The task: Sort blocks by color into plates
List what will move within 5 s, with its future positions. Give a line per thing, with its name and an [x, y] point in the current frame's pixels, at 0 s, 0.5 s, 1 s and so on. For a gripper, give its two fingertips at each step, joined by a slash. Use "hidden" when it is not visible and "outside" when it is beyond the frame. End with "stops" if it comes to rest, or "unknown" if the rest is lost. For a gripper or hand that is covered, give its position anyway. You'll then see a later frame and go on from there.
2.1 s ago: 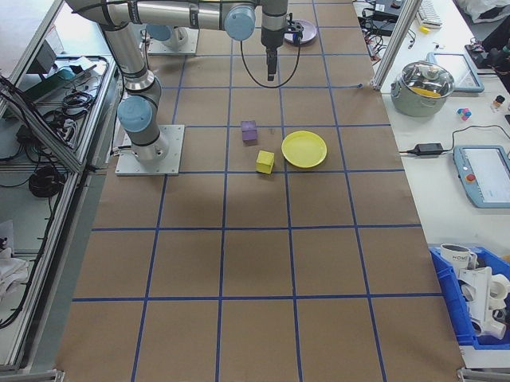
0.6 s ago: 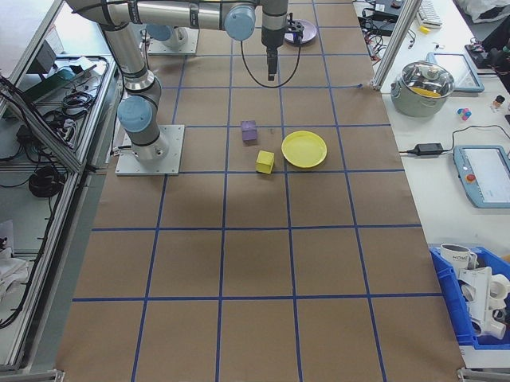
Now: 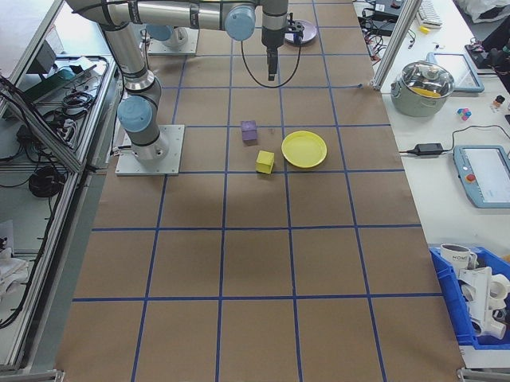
robot's right gripper: [271, 65]/[272, 80] [271, 67]/[272, 82] [277, 72]/[278, 86] [279, 71]/[280, 86] [271, 60]/[272, 75] [265, 52]/[265, 68] stops

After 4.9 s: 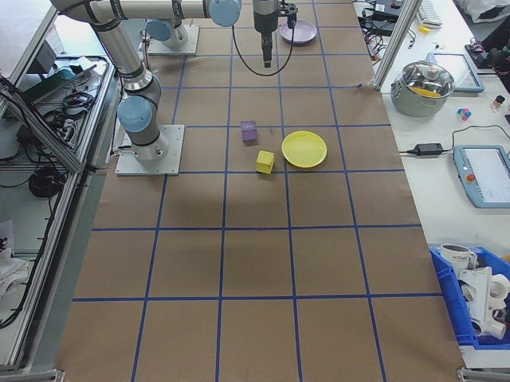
yellow block: [265, 162] [265, 162] [265, 162] [265, 162] [265, 162] [265, 162] [265, 162] [265, 162] [267, 160] [279, 150] [291, 140]
robot's right gripper: [268, 51]/[268, 67] [268, 51]/[268, 67] [268, 52]/[268, 68] [276, 72]/[273, 88] [274, 104]/[268, 119] [271, 126]/[265, 141] [273, 140]/[268, 156] [269, 149]/[265, 164] [265, 161]/[264, 162] [269, 160]/[269, 160] [289, 143]/[289, 143]

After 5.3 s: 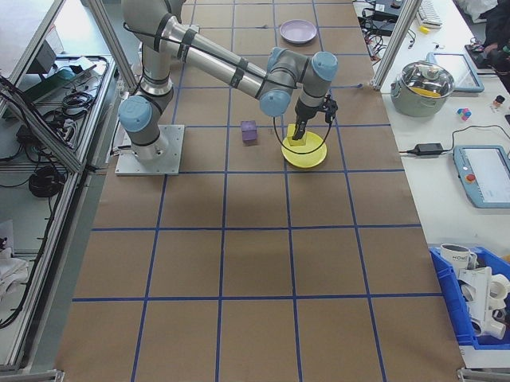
yellow block: [296, 135] [303, 140] [309, 145] [311, 148] stops
purple block: [249, 131] [249, 131] [249, 131] [249, 131] [249, 131] [249, 131] [249, 131] [249, 131] [253, 125] [258, 119] [263, 108]
robot's left gripper: outside outside/[292, 3] [293, 7]/[294, 18] [293, 8]/[295, 20] outside/[292, 10] outside/[288, 1] outside outside outside stops
robot's right gripper: [297, 134]/[297, 134] [307, 134]/[308, 143] [306, 132]/[308, 149] [296, 117]/[298, 134] [270, 102]/[274, 118] [254, 110]/[257, 126] [251, 115]/[255, 130] [248, 119]/[251, 133] [245, 128]/[246, 130] [249, 128]/[249, 128] [262, 105]/[262, 105]

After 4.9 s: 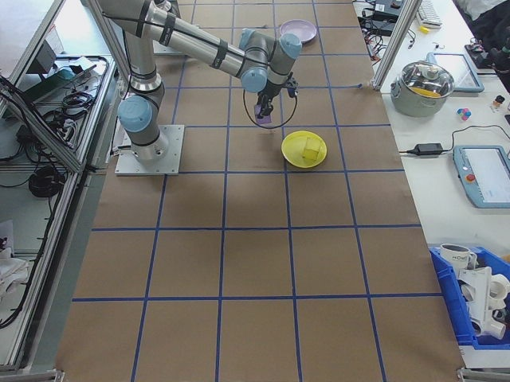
purple block: [262, 115] [265, 87] [269, 59] [269, 58] [269, 63] [269, 68] stops
robot's left gripper: outside outside outside outside outside outside outside [283, 4]/[284, 13] [284, 27]/[284, 38] [277, 43]/[277, 54] [275, 52]/[275, 63]
robot's right gripper: [260, 111]/[260, 111] [265, 78]/[265, 78] [266, 51]/[266, 51] [265, 50]/[265, 64] [264, 50]/[264, 65] [263, 43]/[265, 58] [270, 56]/[276, 70] [271, 64]/[275, 79] [271, 61]/[275, 76] stops

